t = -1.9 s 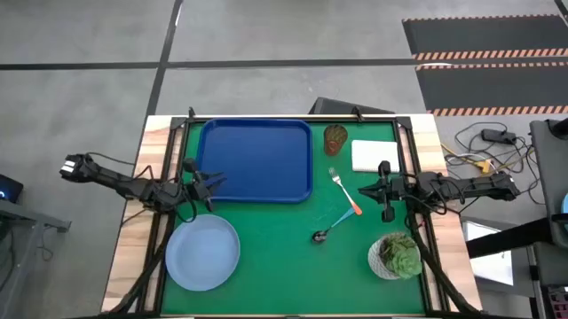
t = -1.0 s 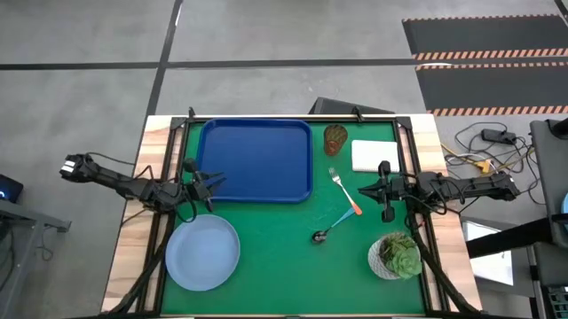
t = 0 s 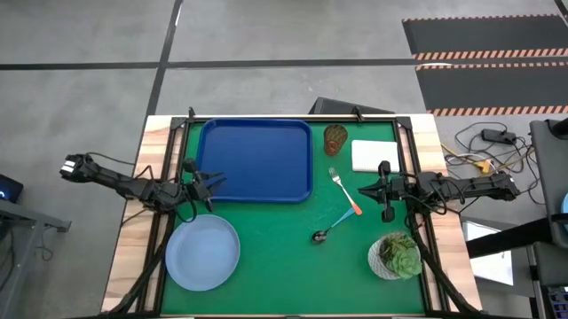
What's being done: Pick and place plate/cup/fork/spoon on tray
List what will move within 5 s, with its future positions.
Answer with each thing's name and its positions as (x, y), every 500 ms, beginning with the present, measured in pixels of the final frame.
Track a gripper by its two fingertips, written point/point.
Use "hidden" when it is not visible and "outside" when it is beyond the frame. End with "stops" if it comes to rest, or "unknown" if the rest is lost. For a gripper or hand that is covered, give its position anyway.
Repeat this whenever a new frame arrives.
robot's left gripper: (224, 175)/(225, 178) (224, 175)/(225, 178) (224, 172)/(225, 175) (223, 171)/(225, 175) (219, 164)/(219, 165) (236, 169)/(236, 170) (258, 218)/(258, 218) (229, 252)/(229, 252) (234, 256)/(239, 257) (233, 257)/(237, 258) (242, 263)/(242, 263)
robot's right gripper: (358, 192)/(358, 192) (358, 192)/(358, 192) (358, 192)/(358, 192) (379, 169)/(379, 169) (390, 163)/(390, 163) (391, 164)/(391, 164) (392, 170)/(392, 170) stops

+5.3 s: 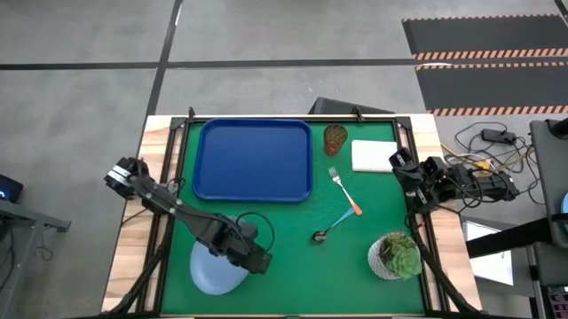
light blue plate: (219, 255) (262, 222) (267, 179) (230, 154) (226, 155) (228, 158) stops
robot's left gripper: (252, 262)/(252, 262) (273, 247)/(273, 247) (271, 195)/(271, 195) (246, 171)/(246, 171) (246, 170)/(246, 170) (249, 174)/(249, 174) (252, 175)/(252, 175) (252, 174)/(252, 174) (251, 173)/(257, 177) (267, 172)/(272, 178) (286, 190)/(287, 199)
robot's right gripper: (392, 169)/(392, 169) (391, 170)/(391, 170) (389, 171)/(389, 171) (388, 171)/(388, 171) (388, 171)/(388, 171) (388, 171)/(388, 171) (388, 171)/(388, 171) (387, 171)/(387, 171) (381, 175)/(381, 175) (380, 175)/(380, 175) (365, 176)/(365, 176)

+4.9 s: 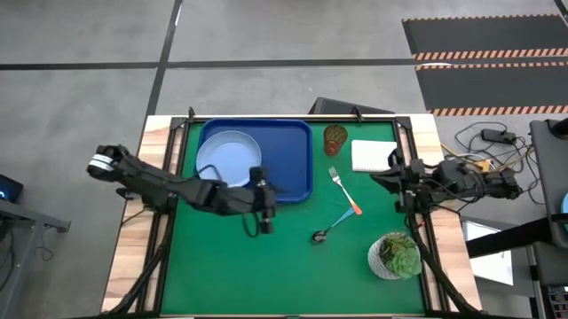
translucent red cup: (335, 140) (335, 140) (335, 140) (335, 140) (335, 140) (335, 140) (335, 140) (335, 139) hidden hidden (291, 135)
robot's left gripper: (288, 190)/(290, 199) (269, 184)/(270, 193) (258, 181)/(260, 189) (244, 176)/(245, 184) stops
robot's right gripper: (369, 177)/(369, 177) (352, 161)/(352, 161) (336, 154)/(336, 154) (316, 142)/(316, 142) (316, 140)/(318, 139) (319, 138)/(326, 132) (318, 141)/(322, 139) (321, 131)/(321, 131) (296, 133)/(296, 133) (281, 137)/(281, 137) (281, 139)/(281, 138)

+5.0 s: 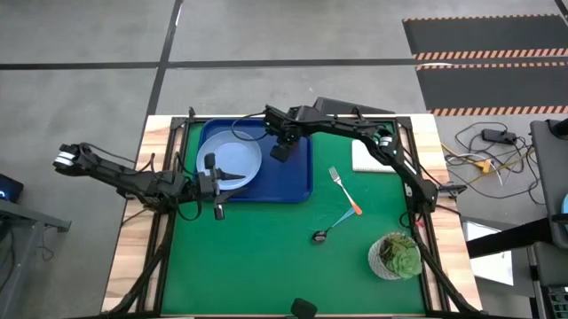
fork with orange handle: (345, 191) (345, 191) (345, 191) (345, 191) (345, 191) (345, 191) (345, 192) (345, 191) (335, 188) (302, 186) (277, 184)
robot's right gripper: (281, 139)/(281, 138) (280, 136)/(282, 132) (280, 140)/(282, 136) (283, 180)/(285, 175) (315, 203)/(316, 199) (332, 190)/(334, 187) (333, 191)/(336, 188) (333, 190)/(333, 190) (326, 178)/(326, 178) (296, 180)/(296, 180) (271, 173)/(271, 173)

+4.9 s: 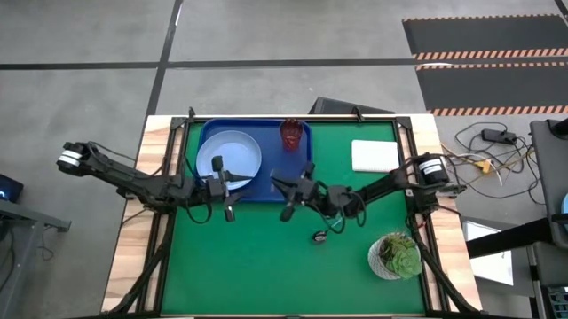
fork with orange handle: (280, 184) (265, 182) (265, 180) (265, 178) (262, 176) (261, 179) (262, 181) (264, 185) (272, 181) (274, 175) (272, 172)
robot's left gripper: (253, 178)/(255, 186) (259, 176)/(261, 184) (268, 175)/(268, 176) (268, 173)/(268, 173) (266, 166)/(266, 166) (268, 170)/(268, 170) (269, 172)/(269, 172) (268, 171)/(269, 171) (258, 161)/(263, 172) (244, 153)/(250, 166) (238, 152)/(245, 164)
robot's right gripper: (274, 175)/(274, 175) (263, 172)/(263, 172) (263, 170)/(263, 170) (265, 170)/(270, 161) (278, 174)/(282, 165) (267, 184)/(268, 175) (260, 187)/(260, 180) (260, 182)/(260, 182) (263, 174)/(263, 174) (267, 164)/(267, 164) (261, 163)/(261, 163)

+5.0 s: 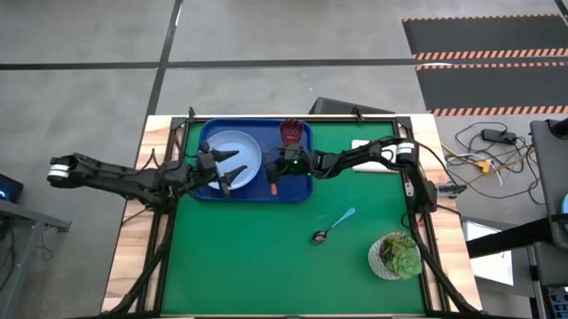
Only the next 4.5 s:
robot's left gripper: (238, 152)/(245, 164) (238, 152)/(244, 164) (238, 153)/(245, 165) (239, 153)/(246, 166) (239, 153)/(246, 166) (239, 153)/(246, 166) (243, 158)/(248, 170) (261, 188)/(261, 188) (275, 191)/(275, 191) (274, 190)/(274, 190)
robot's right gripper: (261, 163)/(261, 163) (264, 161)/(266, 160) (274, 169)/(276, 166) (277, 178)/(277, 178) (275, 184)/(275, 184) (266, 189)/(266, 189) (278, 191)/(278, 191) (292, 187)/(292, 187) (294, 192)/(294, 192) (300, 192)/(300, 192)

